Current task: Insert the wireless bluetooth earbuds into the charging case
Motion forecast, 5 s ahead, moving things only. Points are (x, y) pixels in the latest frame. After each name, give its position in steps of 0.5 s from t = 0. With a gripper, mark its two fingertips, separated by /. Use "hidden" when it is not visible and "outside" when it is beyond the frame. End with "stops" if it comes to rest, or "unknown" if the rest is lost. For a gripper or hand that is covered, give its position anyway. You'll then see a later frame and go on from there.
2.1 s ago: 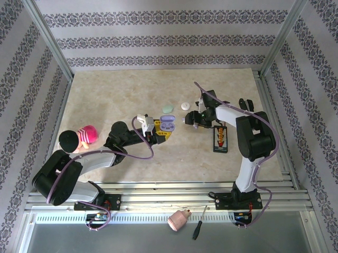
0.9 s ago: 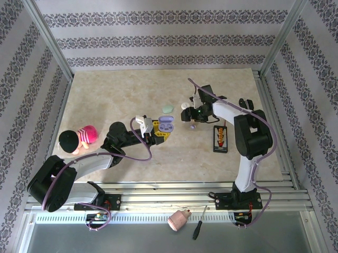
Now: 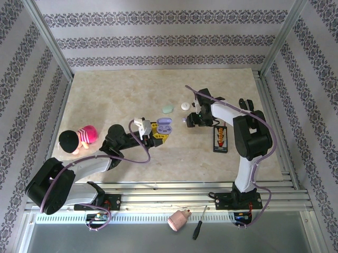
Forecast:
purple charging case: (164, 126) (161, 127) (161, 128) (161, 128) (161, 128) (160, 128) (158, 128) stops
robot's left gripper: (165, 128)/(167, 134) (162, 128)/(164, 135) (162, 128)/(164, 135) (162, 129)/(164, 135) (162, 128)/(164, 135) (161, 129)/(164, 135) (157, 129)/(160, 136) (156, 129)/(159, 136) (156, 129)/(159, 136) (156, 129)/(159, 136) (159, 131)/(161, 137)
robot's right gripper: (190, 125)/(200, 125) (189, 123)/(199, 122) (186, 126)/(195, 127) (185, 123)/(194, 124) (185, 121)/(193, 122) (187, 120)/(196, 120) (187, 120)/(193, 119) (189, 124)/(193, 123) (189, 124)/(192, 123) (192, 124)/(194, 124) (189, 120)/(191, 121)

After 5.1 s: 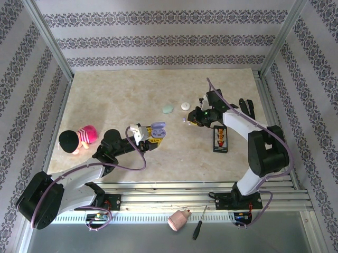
purple charging case: (158, 130) (159, 129) (161, 127) (162, 125) (162, 125) (162, 125) (162, 124) stops
purple earbud: (190, 124) (185, 119) (179, 116) (168, 123) (166, 125) (165, 126) stops
robot's left gripper: (159, 131)/(161, 137) (160, 130)/(162, 136) (161, 128)/(164, 134) (163, 126)/(165, 132) stops
robot's right gripper: (188, 120)/(189, 121) (183, 115)/(184, 117) (180, 113)/(181, 114) (170, 124)/(170, 124) (169, 125)/(169, 124) (166, 124)/(166, 124) (165, 125)/(166, 124) (164, 124)/(166, 123) (166, 123)/(170, 120) stops

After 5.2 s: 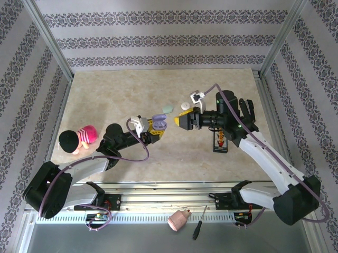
purple earbud: hidden (184, 120) (184, 120) (184, 121) (183, 122) (183, 124) (182, 125) (181, 126) hidden hidden hidden
robot's right gripper: (175, 119)/(179, 116) (185, 112)/(192, 112) (181, 111)/(187, 112) (179, 114)/(184, 116) (180, 117)/(184, 118) (180, 120)/(183, 121) (179, 122)/(183, 123) (180, 124)/(182, 124) (183, 122)/(185, 122) (173, 113)/(175, 112) (157, 115)/(158, 115)

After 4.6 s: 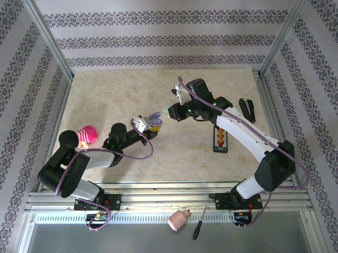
purple charging case: (155, 119) (155, 118) (155, 118) (155, 118) (155, 118) (155, 117) (156, 119) (156, 120) (156, 118) (156, 115) (155, 112)
robot's left gripper: (155, 121)/(159, 126) (155, 119)/(159, 124) (155, 119)/(159, 124) (155, 119)/(159, 124) (155, 119)/(159, 124) (155, 118)/(159, 123) (156, 120)/(160, 125) (156, 119)/(159, 125) (155, 117)/(159, 122) (156, 113)/(159, 118) (155, 110)/(159, 115)
robot's right gripper: (169, 113)/(171, 112) (155, 117)/(157, 116) (153, 118)/(154, 117) (151, 120)/(154, 118) (150, 120)/(154, 118) (154, 118)/(158, 116) (157, 108)/(170, 106) (156, 111)/(168, 110) (160, 109)/(169, 111) (158, 106)/(160, 112) (157, 107)/(157, 111)

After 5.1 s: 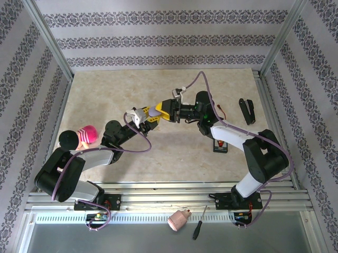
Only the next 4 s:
purple charging case: (155, 111) (162, 114) (169, 118) (177, 123) (179, 128) stops
robot's left gripper: (155, 109)/(159, 114) (153, 108)/(160, 116) (149, 113)/(161, 129) (151, 124)/(161, 140) (153, 127)/(161, 144) (145, 121)/(157, 136) (111, 116)/(129, 122) (103, 120)/(122, 123) (98, 118)/(116, 118)
robot's right gripper: (156, 108)/(157, 112) (157, 109)/(158, 111) (170, 115)/(173, 117) (178, 121)/(180, 122) (179, 125)/(183, 127) (186, 117)/(200, 122) (215, 114)/(235, 115) (220, 115)/(238, 115) (219, 113)/(238, 114)

